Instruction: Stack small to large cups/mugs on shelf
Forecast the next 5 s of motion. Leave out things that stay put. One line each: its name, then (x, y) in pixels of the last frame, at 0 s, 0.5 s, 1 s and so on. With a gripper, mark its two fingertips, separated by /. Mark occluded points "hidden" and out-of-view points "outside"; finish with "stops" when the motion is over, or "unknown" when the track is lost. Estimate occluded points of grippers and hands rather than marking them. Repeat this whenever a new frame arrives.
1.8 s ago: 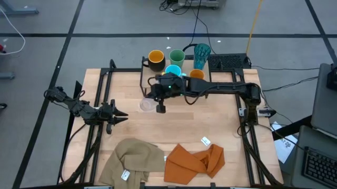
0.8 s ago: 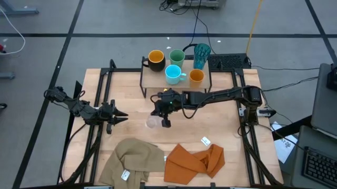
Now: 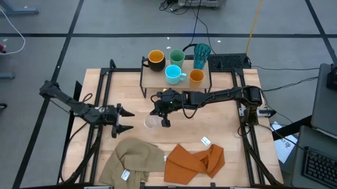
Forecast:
robot's left gripper: (135, 116)/(134, 128) (145, 120)/(144, 132) (148, 117)/(148, 128) (147, 119)/(147, 130) (142, 114)/(141, 127) (148, 115)/(146, 128) (153, 116)/(149, 129) (155, 119)/(150, 129) (156, 119)/(152, 128) stops

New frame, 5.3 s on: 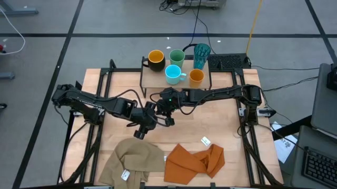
clear plastic cup: (156, 120) (156, 120) (157, 121) (159, 120) (160, 119) (161, 118) (162, 117) (164, 116) (166, 115) (166, 118) (167, 118)
robot's right gripper: (156, 113)/(156, 113) (155, 113)/(155, 113) (157, 116)/(157, 116) (157, 114)/(157, 114) (157, 113)/(157, 113) (158, 112)/(158, 112) (160, 113)/(160, 113) (161, 110)/(161, 110) (164, 110)/(164, 110) stops

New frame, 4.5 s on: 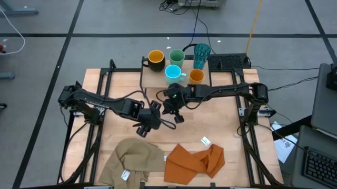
robot's left gripper: (160, 117)/(156, 125) (162, 116)/(157, 125) (164, 119)/(158, 127) (164, 120)/(158, 127) (164, 122)/(159, 128) (166, 122)/(162, 127) (170, 124)/(166, 129) (169, 126)/(165, 131) (168, 120)/(165, 125) (166, 117)/(163, 122) (165, 118)/(163, 123)

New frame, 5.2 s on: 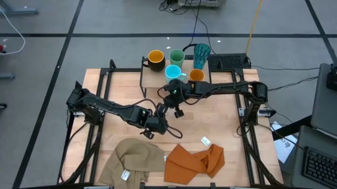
robot's left gripper: (165, 118)/(163, 123) (166, 114)/(164, 119) (166, 114)/(163, 119) (166, 110)/(164, 115) (167, 109)/(165, 114) (165, 110)/(163, 115) (165, 111)/(162, 116) (165, 112)/(164, 113) stops
robot's right gripper: (163, 106)/(163, 106) (163, 106)/(163, 106) (164, 106)/(164, 106) (161, 101)/(161, 101) (161, 101)/(161, 101) (161, 100)/(161, 100) (162, 101)/(162, 101) (163, 101)/(163, 101) (163, 101)/(163, 101) (163, 102)/(162, 100) (163, 101)/(162, 96)

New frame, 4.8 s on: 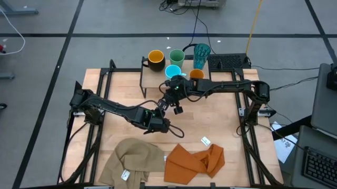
clear plastic cup: (165, 109) (165, 107) (164, 105) (163, 103) (158, 99) (151, 88) (150, 81) (149, 77) hidden hidden (150, 77)
robot's left gripper: (165, 112)/(165, 112) (166, 110)/(166, 110) (164, 110)/(164, 110) (161, 110)/(161, 110) (158, 108)/(158, 108) (151, 97)/(151, 97) (150, 88)/(150, 88) (149, 85)/(149, 85) (150, 84)/(150, 84) (151, 83)/(151, 83) (150, 81)/(150, 81)
robot's right gripper: (163, 103)/(162, 99) (164, 99)/(163, 94) (164, 98)/(163, 94) (167, 94)/(166, 89) (178, 93)/(177, 88) (188, 109)/(188, 106) (189, 119)/(189, 119) (190, 123)/(190, 123) (190, 125)/(190, 125) (191, 127)/(191, 127) (192, 129)/(192, 129)

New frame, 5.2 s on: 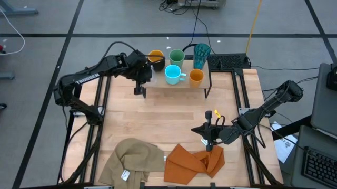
robot's left gripper: (150, 81)/(150, 81) (150, 81)/(150, 81) (151, 81)/(151, 81) (150, 82)/(150, 83) (150, 81)/(150, 81) (149, 81)/(149, 81) (150, 78)/(150, 78) (149, 77)/(149, 79) (149, 78)/(149, 80) (148, 78)/(149, 81) (148, 71)/(149, 79)

